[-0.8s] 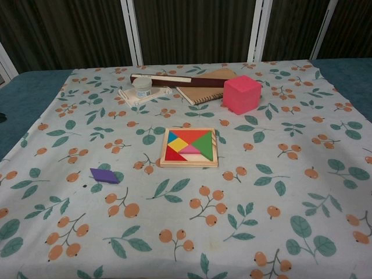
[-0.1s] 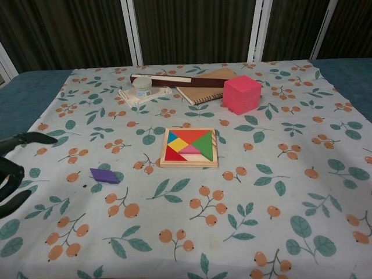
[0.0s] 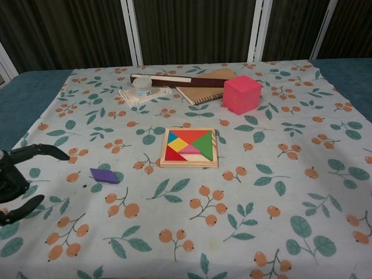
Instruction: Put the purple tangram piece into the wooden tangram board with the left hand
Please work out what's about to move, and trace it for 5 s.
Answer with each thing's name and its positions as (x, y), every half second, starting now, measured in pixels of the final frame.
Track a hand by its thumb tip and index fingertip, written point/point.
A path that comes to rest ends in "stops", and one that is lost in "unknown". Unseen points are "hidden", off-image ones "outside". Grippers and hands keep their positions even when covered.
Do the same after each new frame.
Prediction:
purple parallelogram tangram piece: (105, 176) (105, 176) (105, 176) (104, 173) (113, 164) (148, 151) (183, 146) (193, 149) (195, 149) (195, 149) (195, 155)
left robot hand: (44, 196)/(69, 159) (76, 187)/(93, 161) (102, 180)/(112, 164) (100, 178)/(108, 166) (108, 169)/(115, 158) (144, 156)/(149, 145) (179, 151)/(182, 140) (189, 154)/(191, 143) (191, 154)/(193, 143) (191, 154)/(192, 144) (191, 153)/(194, 139)

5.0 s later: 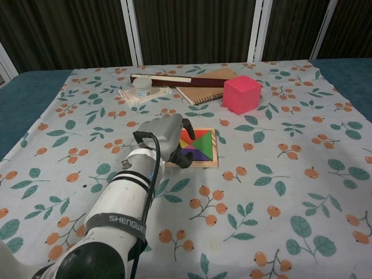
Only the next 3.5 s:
purple parallelogram tangram piece: (195, 155) (195, 155) (195, 155) (194, 156) (192, 157) (191, 160) stops
left robot hand: (191, 153)/(194, 139) (191, 156)/(194, 142) (192, 156)/(194, 145) (189, 158)/(192, 148) (187, 161)/(190, 151) (187, 163)/(190, 150) (180, 149)/(185, 132) (117, 128)/(130, 105)

